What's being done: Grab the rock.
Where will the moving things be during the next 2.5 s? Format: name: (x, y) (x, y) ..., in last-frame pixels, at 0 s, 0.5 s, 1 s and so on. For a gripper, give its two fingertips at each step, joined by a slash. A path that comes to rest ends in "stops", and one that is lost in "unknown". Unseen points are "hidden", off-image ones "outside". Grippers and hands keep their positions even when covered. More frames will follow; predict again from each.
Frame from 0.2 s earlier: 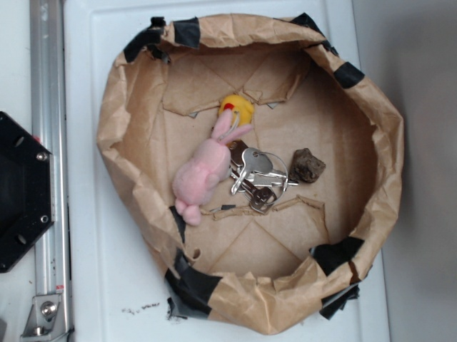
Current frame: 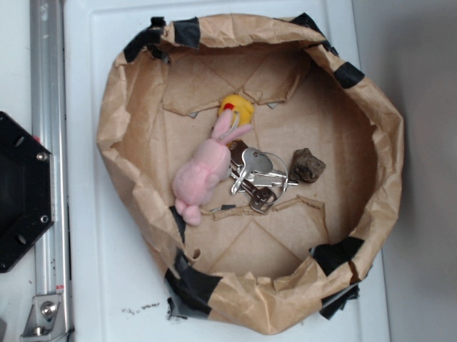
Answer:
pink plush bunny: (204, 171) (204, 171) (204, 171) (204, 171) (204, 171) (191, 162)
bunch of metal keys: (257, 177) (257, 177) (257, 177) (257, 177) (251, 174) (240, 172)
black robot gripper: outside outside (227, 148)/(287, 147) (267, 158)/(325, 159) (262, 154)/(303, 160) (249, 131)/(283, 134)

